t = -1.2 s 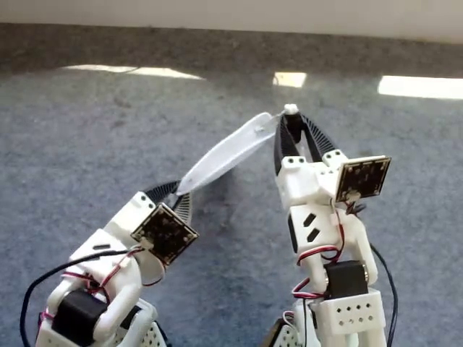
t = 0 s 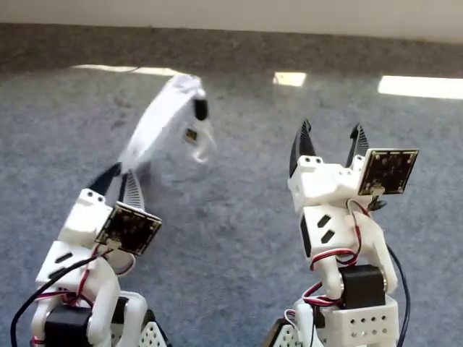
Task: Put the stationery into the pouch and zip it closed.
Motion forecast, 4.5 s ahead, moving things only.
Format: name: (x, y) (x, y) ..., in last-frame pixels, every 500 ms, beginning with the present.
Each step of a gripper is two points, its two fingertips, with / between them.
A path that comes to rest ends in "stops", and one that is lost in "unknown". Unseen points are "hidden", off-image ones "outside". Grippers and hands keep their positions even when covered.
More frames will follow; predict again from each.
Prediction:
translucent white zipper pouch: (158, 124) (151, 160) (148, 189) (155, 194) (144, 214) (136, 243) stops
left gripper: (120, 163)/(129, 168) (128, 173)/(155, 187) (130, 183)/(173, 203) (113, 194)/(152, 209) (105, 195)/(109, 196) (91, 198)/(96, 198) (100, 208)/(105, 209) (108, 218)/(113, 219) (113, 230)/(118, 231) (115, 234)/(120, 235)
right gripper: (306, 120)/(359, 124) (301, 146)/(353, 150) (297, 172)/(349, 175) (298, 190)/(346, 195) (308, 206)/(320, 207) (305, 224)/(311, 224) (300, 215)/(306, 215) (298, 207)/(304, 207) stops

